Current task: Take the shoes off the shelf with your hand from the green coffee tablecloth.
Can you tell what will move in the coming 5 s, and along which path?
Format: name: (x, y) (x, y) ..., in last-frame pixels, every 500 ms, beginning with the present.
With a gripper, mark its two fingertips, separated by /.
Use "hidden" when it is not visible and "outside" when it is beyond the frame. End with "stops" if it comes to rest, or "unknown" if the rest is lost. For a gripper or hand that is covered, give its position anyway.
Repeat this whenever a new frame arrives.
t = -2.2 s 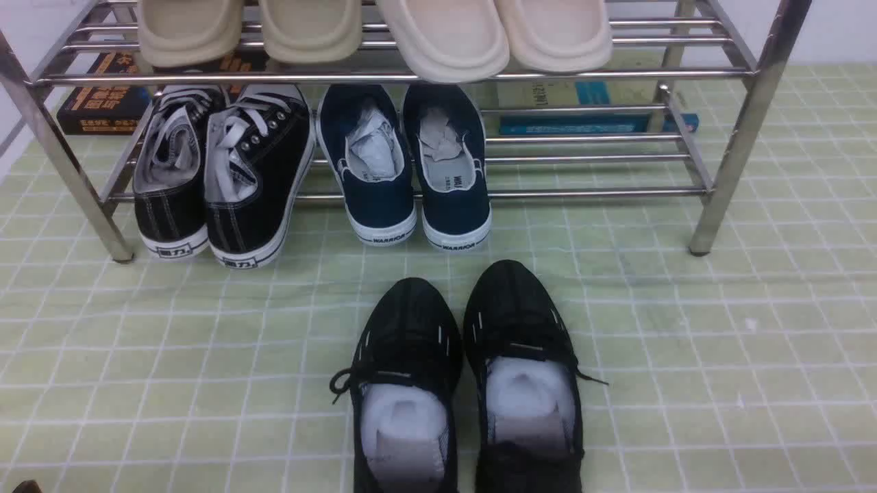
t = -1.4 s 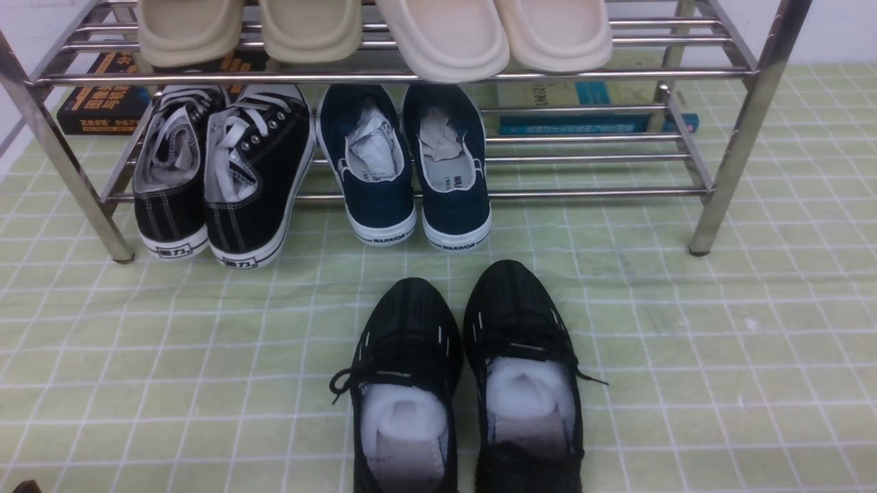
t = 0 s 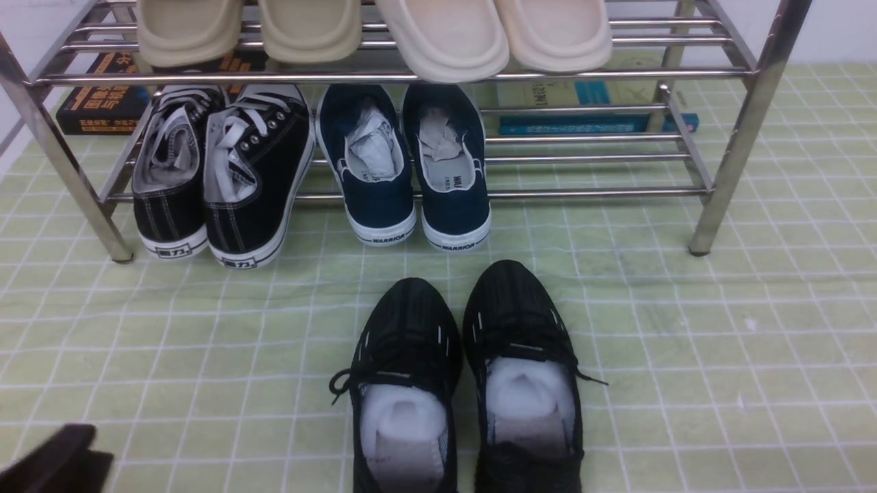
black canvas sneaker with white laces: (178, 171) (178, 171) (178, 171) (178, 171) (178, 172) (162, 176) (88, 188) (57, 295) (100, 358) (141, 391) (155, 392)
robot's left gripper: (90, 460)/(72, 436) (114, 369)/(114, 369) (95, 228)/(131, 211) (101, 169)/(154, 152) (121, 195)/(164, 184) (141, 196)/(142, 195) (9, 184)/(11, 184) outside (33, 438)/(35, 437) (72, 427)/(74, 427) (83, 447)/(99, 439)

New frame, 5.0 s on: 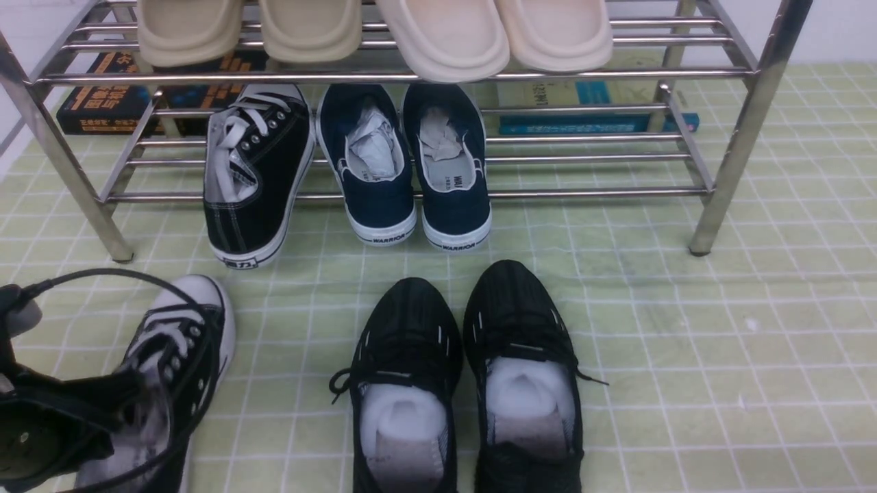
black canvas sneaker with white laces: (256, 173) (256, 173) (256, 173) (255, 174) (251, 177) (259, 264) (269, 313) (283, 360) (287, 372) stops
robot's left gripper: (83, 447)/(99, 439) (41, 349)/(107, 316) (117, 198)/(170, 168) (199, 207)/(238, 184) (217, 203)/(219, 202) (213, 278)/(216, 278) (217, 334)/(221, 333) (231, 379)/(235, 378) (236, 388)/(254, 384) (185, 342)/(235, 330) (13, 390)/(13, 390)

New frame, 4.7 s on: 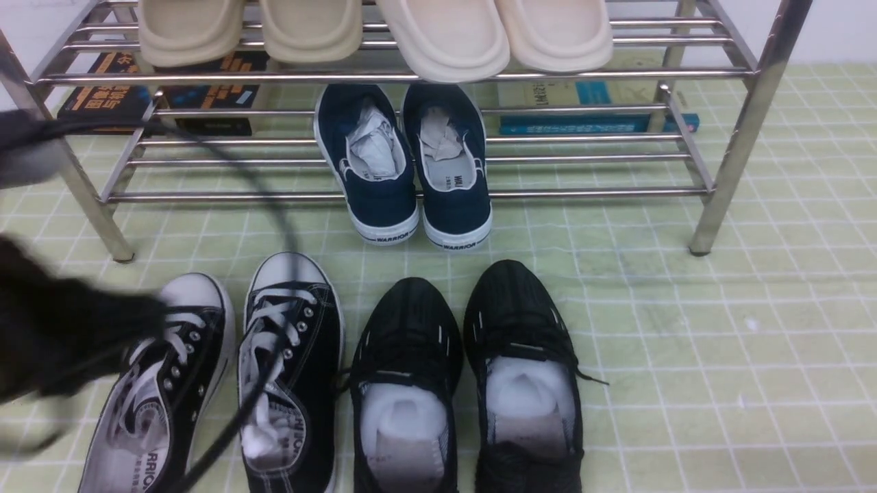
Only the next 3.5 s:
robot's left gripper: (106, 347)/(132, 344) (44, 381)/(44, 381) (90, 416)/(91, 416) (113, 453)/(116, 454) (55, 487)/(60, 487) outside stops

